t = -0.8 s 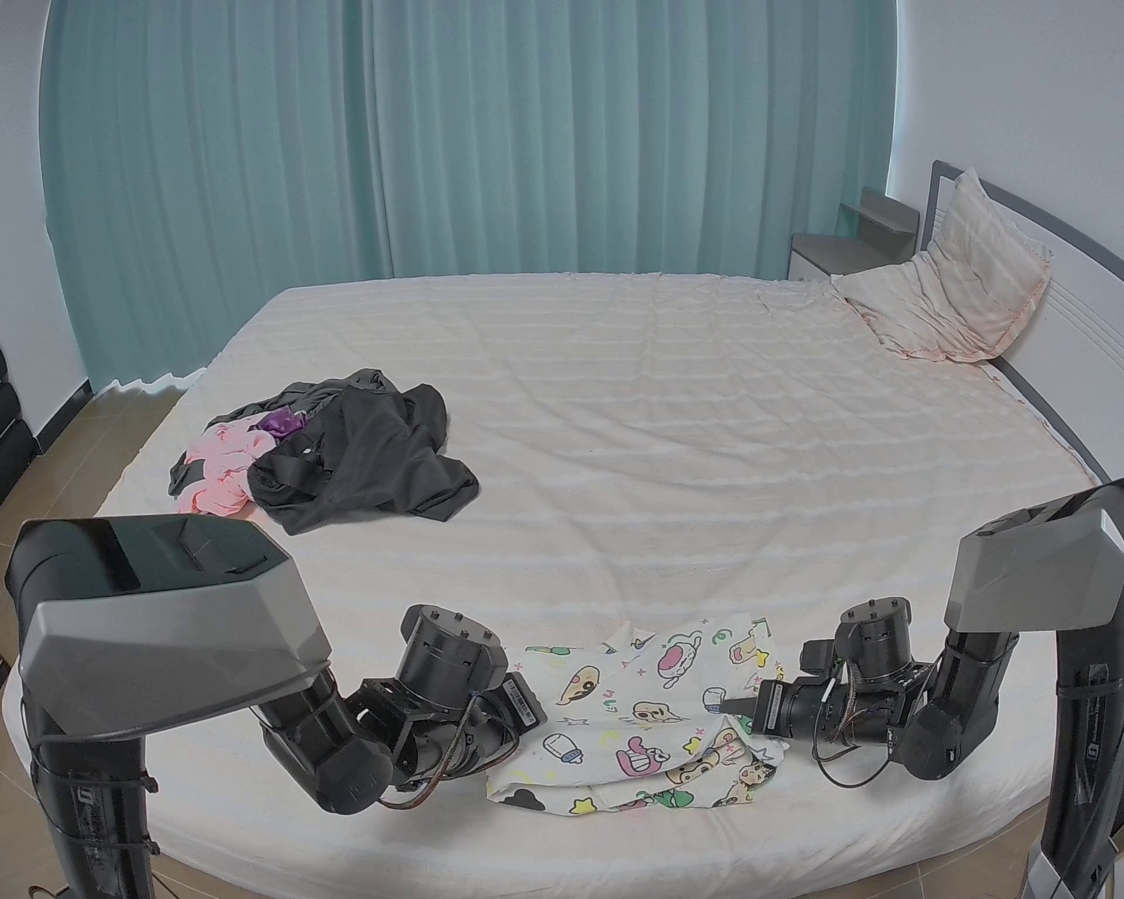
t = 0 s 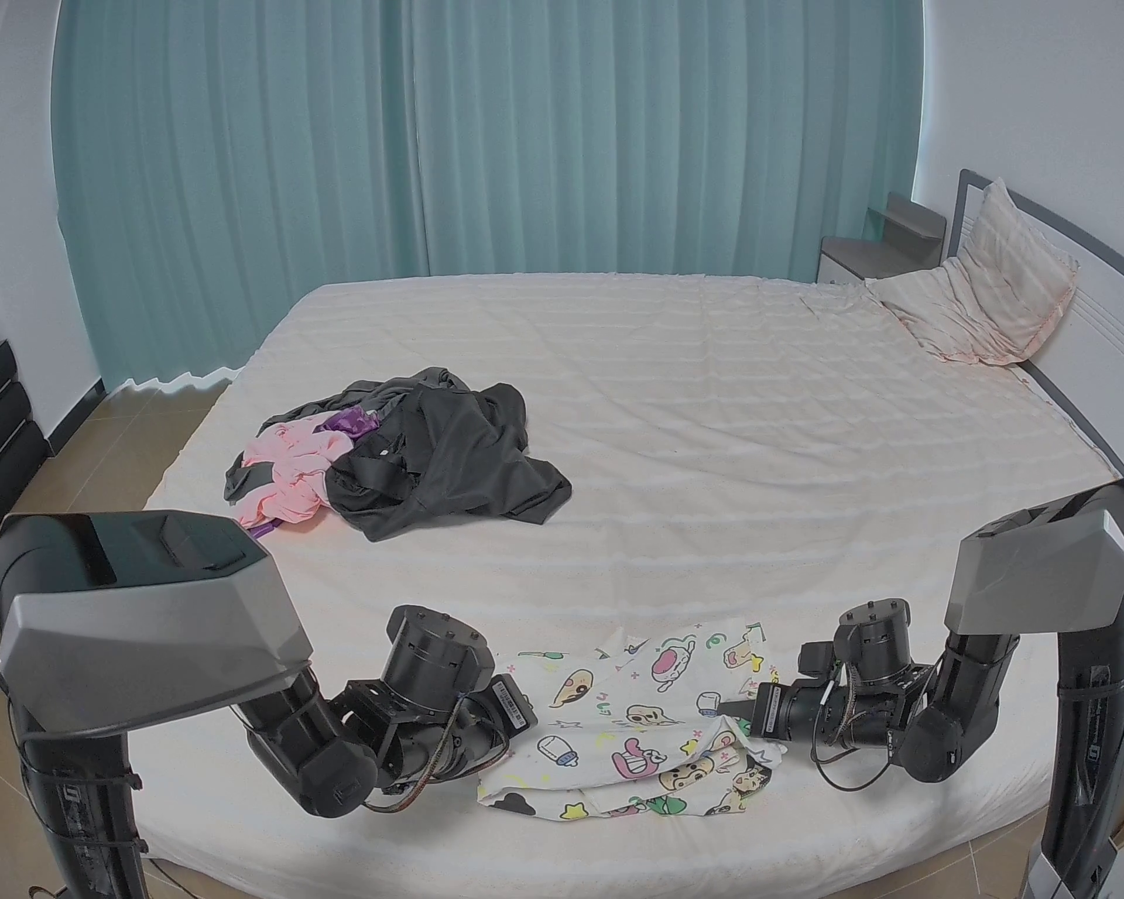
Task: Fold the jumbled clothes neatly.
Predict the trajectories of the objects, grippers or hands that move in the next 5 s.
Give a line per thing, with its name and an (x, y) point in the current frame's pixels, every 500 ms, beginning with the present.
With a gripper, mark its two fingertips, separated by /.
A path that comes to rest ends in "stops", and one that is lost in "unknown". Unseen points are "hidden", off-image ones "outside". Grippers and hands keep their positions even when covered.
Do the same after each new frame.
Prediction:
robot's left gripper: (507, 713)/(515, 708) (495, 721)/(523, 704) (449, 743)/(507, 686) (422, 741)/(473, 679) stops
robot's right gripper: (729, 705)/(733, 706) (728, 715)/(748, 719) (756, 694)/(811, 710) (745, 745)/(786, 756) (783, 782)/(786, 782) (767, 746)/(827, 751) (728, 633)/(785, 650) (704, 642)/(762, 658) (745, 647)/(747, 647) (768, 636)/(770, 637) (760, 623)/(798, 639)

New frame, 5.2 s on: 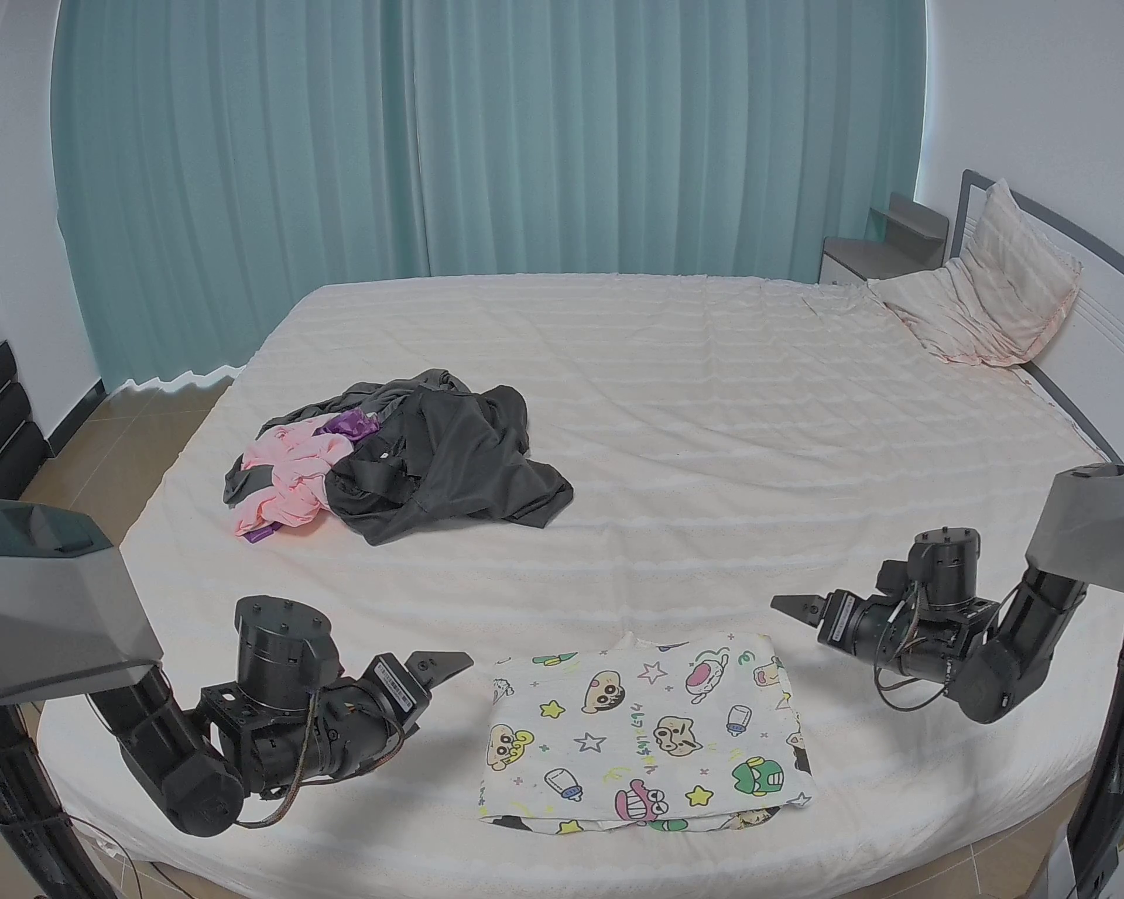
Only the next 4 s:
robot's left gripper: (416, 724)/(468, 662) (315, 640)/(373, 582) (110, 599)/(163, 561) outside/(41, 652) outside outside/(10, 694) (22, 731)/(102, 766) (56, 749)/(139, 797) (57, 750)/(138, 796)
robot's right gripper: (775, 602)/(828, 628) (860, 573)/(911, 599) (955, 628)/(1006, 633) (1014, 712)/(1071, 696) (1045, 743)/(1109, 712) (1039, 765)/(1105, 710) (1057, 748)/(1122, 707) (1045, 773)/(1105, 712) (1051, 770)/(1104, 714)

